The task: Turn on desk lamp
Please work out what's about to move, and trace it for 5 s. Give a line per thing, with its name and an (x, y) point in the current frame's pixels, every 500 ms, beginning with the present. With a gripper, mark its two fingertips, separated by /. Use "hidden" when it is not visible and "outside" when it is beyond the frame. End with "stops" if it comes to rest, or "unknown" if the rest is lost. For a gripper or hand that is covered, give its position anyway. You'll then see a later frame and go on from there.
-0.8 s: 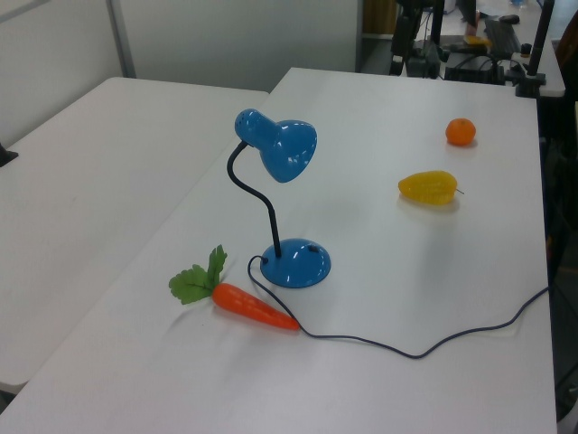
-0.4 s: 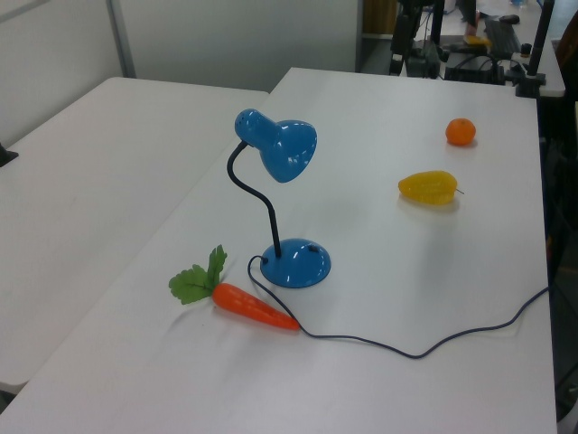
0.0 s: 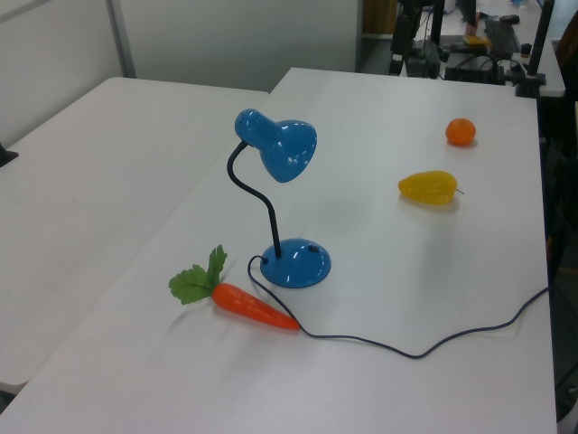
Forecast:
gripper: (403, 58)/(395, 72) (400, 61)/(393, 72) (395, 67)/(392, 73) (389, 75)/(389, 76) (387, 103)/(387, 103) (385, 140)/(385, 141) (372, 177)/(372, 177) (349, 203)/(349, 203) (333, 222)/(333, 223) (317, 235)/(317, 235) (312, 246)/(312, 246)

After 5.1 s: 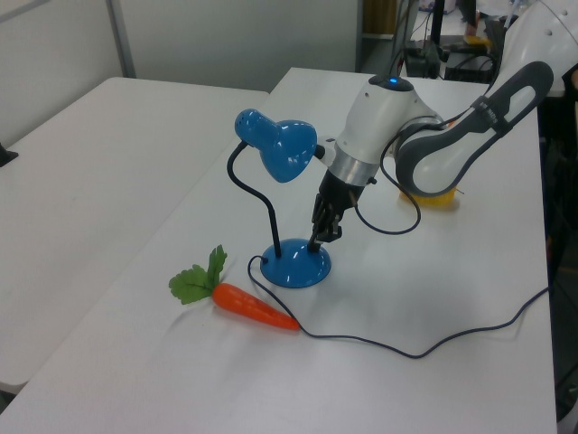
gripper: (312, 248)/(312, 248) (310, 248)/(310, 249) (310, 247)/(310, 247) (310, 247)/(310, 248) (309, 249)/(309, 249) (309, 248)/(309, 249) (316, 242)/(316, 242) (344, 231)/(344, 231) (395, 201)/(396, 201) (432, 143)/(433, 143) (421, 78)/(421, 91)

